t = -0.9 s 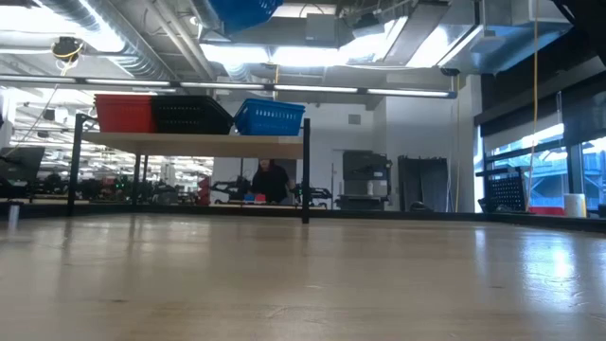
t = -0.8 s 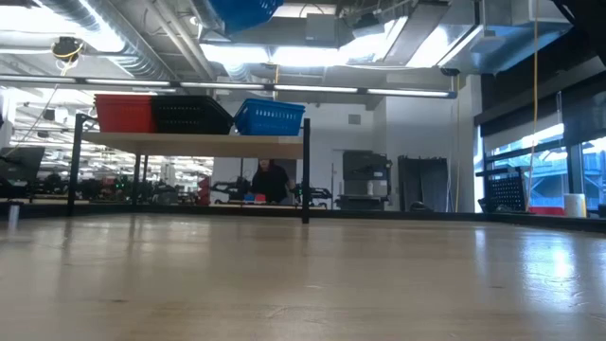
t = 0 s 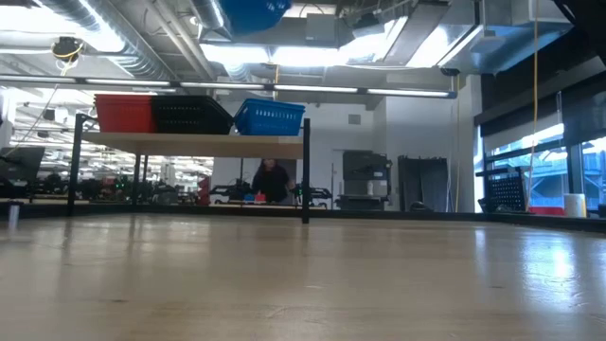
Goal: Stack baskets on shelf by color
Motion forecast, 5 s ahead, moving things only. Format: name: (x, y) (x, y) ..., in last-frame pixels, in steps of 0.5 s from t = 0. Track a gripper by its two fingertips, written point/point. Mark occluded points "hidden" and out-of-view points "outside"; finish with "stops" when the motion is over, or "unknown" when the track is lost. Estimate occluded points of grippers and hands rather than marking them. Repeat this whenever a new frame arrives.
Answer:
blue plastic basket: (253, 7) (253, 12) (274, 50) (274, 69) (271, 94) (270, 105) (269, 109) stops
right gripper: outside outside (294, 47)/(299, 49) (294, 63)/(299, 65) (289, 85)/(294, 87) (288, 90)/(298, 93) outside outside outside outside outside

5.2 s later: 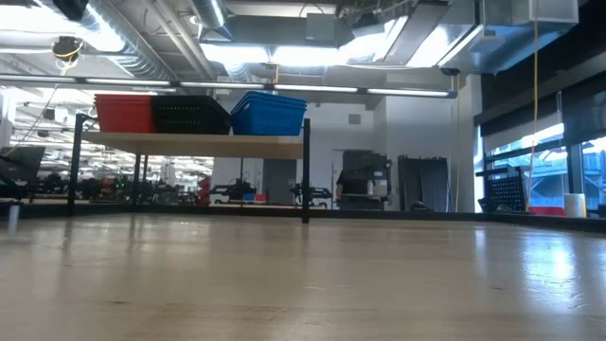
left gripper: (72, 19)/(80, 20) (77, 17)/(85, 17) (85, 24)/(93, 23) (93, 50)/(102, 49) (97, 68)/(106, 67) (98, 87)/(108, 85) (98, 94)/(108, 92) stops
right gripper: outside outside (524, 34)/(530, 39) (512, 60)/(519, 64) (505, 77)/(512, 81) (505, 76)/(512, 81) (503, 95)/(510, 100) (503, 100)/(509, 105) stops

